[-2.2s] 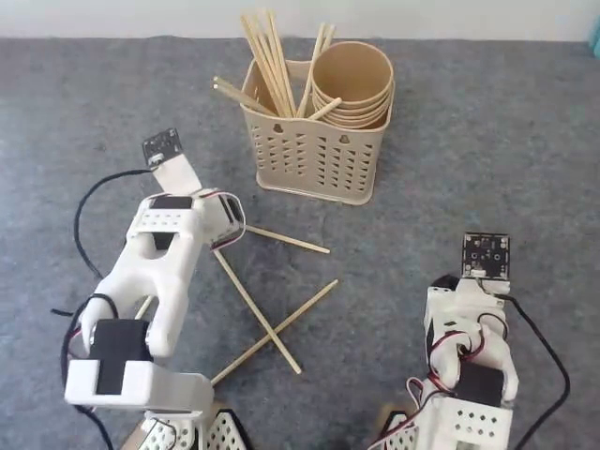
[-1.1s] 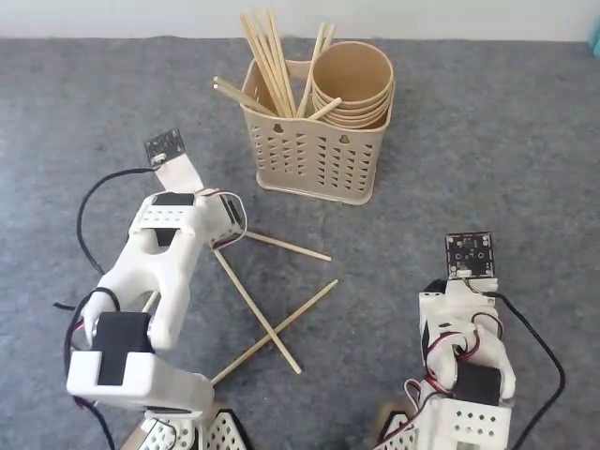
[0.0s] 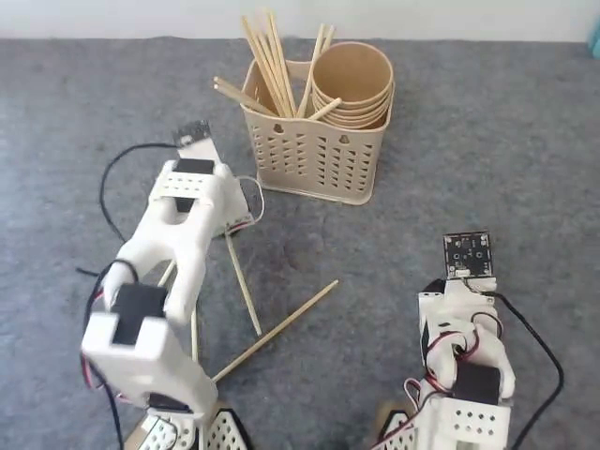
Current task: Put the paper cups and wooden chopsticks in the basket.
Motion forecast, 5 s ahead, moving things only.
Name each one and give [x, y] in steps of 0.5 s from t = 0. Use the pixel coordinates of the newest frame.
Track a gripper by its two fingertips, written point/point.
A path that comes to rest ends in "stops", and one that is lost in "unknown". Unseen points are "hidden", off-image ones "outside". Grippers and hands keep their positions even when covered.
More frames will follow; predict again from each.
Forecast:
wooden chopstick: [236, 259] [164, 233] [70, 242] hidden hidden hidden hidden hidden hidden hidden [11, 84]
wooden chopstick: [193, 326] [193, 326] [193, 326] [193, 326] [193, 326] [193, 326] [195, 327] [200, 328] [232, 259] [299, 157] [348, 113]
left gripper: [221, 231]/[231, 228] [146, 209]/[156, 205] [45, 223]/[54, 217] outside outside outside outside outside outside [0, 192]/[0, 190] [11, 110]/[19, 95]
right gripper: [435, 281]/[442, 280] [417, 277]/[424, 276] [373, 265]/[381, 263] [325, 265]/[336, 264] [272, 275]/[289, 273] [218, 285]/[242, 283] [187, 290]/[210, 288] [189, 287]/[202, 285] [220, 224]/[231, 221] [292, 156]/[305, 148] [343, 96]/[364, 91]

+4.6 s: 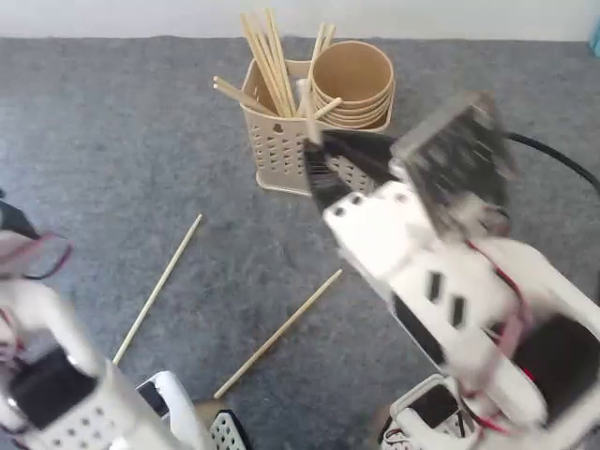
wooden chopstick: hidden [11, 84] [142, 46] [219, 80] [260, 111] [263, 115] stops
wooden chopstick: [313, 136] [357, 108] [423, 134] [446, 154] [443, 139] [392, 79] [322, 42] [303, 101] [299, 123] stops
left gripper: [0, 192]/[0, 190] [13, 90]/[23, 71] [129, 12]/[149, 9] [198, 0]/[232, 0] [174, 9]/[225, 4] [53, 85]/[109, 67] [30, 214]/[80, 192] [63, 251]/[110, 227] [100, 263]/[149, 240] [120, 271]/[171, 257] [136, 279]/[187, 275]
right gripper: [307, 143]/[322, 133] [352, 84]/[374, 81] [424, 120]/[441, 117] [450, 142]/[465, 139] [451, 127]/[465, 126] [405, 60]/[420, 62] [334, 7]/[348, 8] [298, 20]/[319, 14] [325, 76]/[349, 72] [357, 145]/[379, 145] [386, 217]/[407, 219]

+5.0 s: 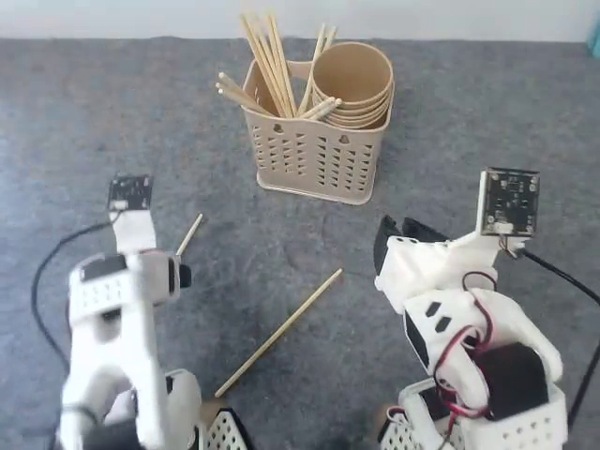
wooden chopstick: [278, 334] [278, 334] [278, 334] [278, 334] [278, 334] [278, 334] [275, 328] [264, 283] [284, 165] [298, 93] [306, 69]
wooden chopstick: [157, 290] [157, 293] [157, 297] hidden hidden hidden hidden hidden [7, 208] [22, 196] [42, 179]
left gripper: [136, 279]/[187, 275] [147, 279]/[179, 278] [157, 279]/[170, 281] outside outside outside outside outside [2, 208]/[11, 201] [14, 194]/[23, 186] [30, 174]/[39, 166]
right gripper: [386, 217]/[407, 219] [385, 232]/[406, 233] [383, 247]/[406, 247] [349, 280]/[365, 269] [314, 313]/[324, 291] [284, 341]/[289, 312] [273, 342]/[278, 320] [279, 293]/[282, 283] [284, 189]/[294, 182] [295, 101]/[308, 98] [307, 42]/[324, 41]

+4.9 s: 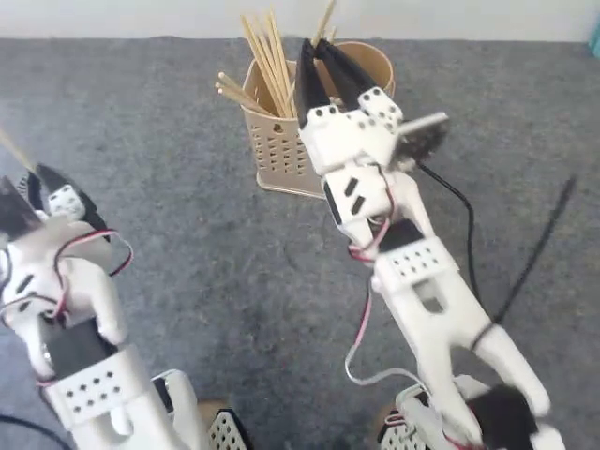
wooden chopstick: [306, 62] [309, 96] [312, 124] stops
wooden chopstick: [42, 179] [41, 181] [44, 165] [75, 80] [140, 14] [206, 35] [273, 56] [299, 62] [314, 66] stops
left gripper: [30, 174]/[39, 166] [28, 175]/[37, 166] [30, 159]/[40, 150] [58, 74]/[71, 66] [121, 2]/[141, 2] [200, 14]/[216, 14] [278, 25]/[290, 25] [219, 51]/[255, 49] [171, 102]/[209, 100] [141, 193]/[147, 192] [159, 229]/[166, 228]
right gripper: [307, 40]/[321, 39] [307, 49]/[336, 45] [322, 72]/[358, 66] [407, 145]/[418, 142] [489, 196]/[499, 197] [476, 222]/[485, 223] [463, 248]/[471, 248] [442, 263]/[450, 262] [428, 274]/[436, 272] [425, 280]/[432, 278] [413, 296]/[420, 293]

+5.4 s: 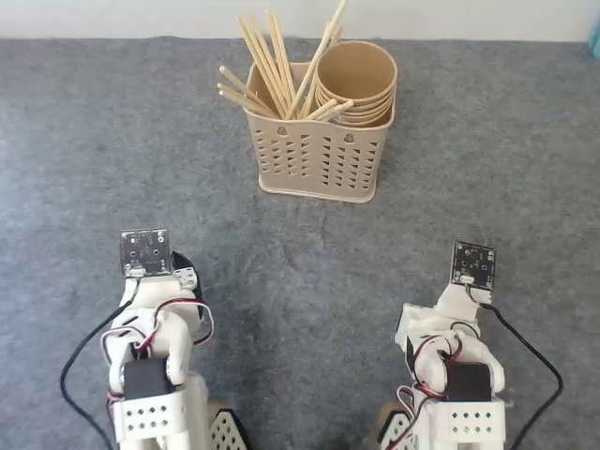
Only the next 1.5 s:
left gripper: [167, 253]/[174, 251] [186, 284]/[193, 283] stops

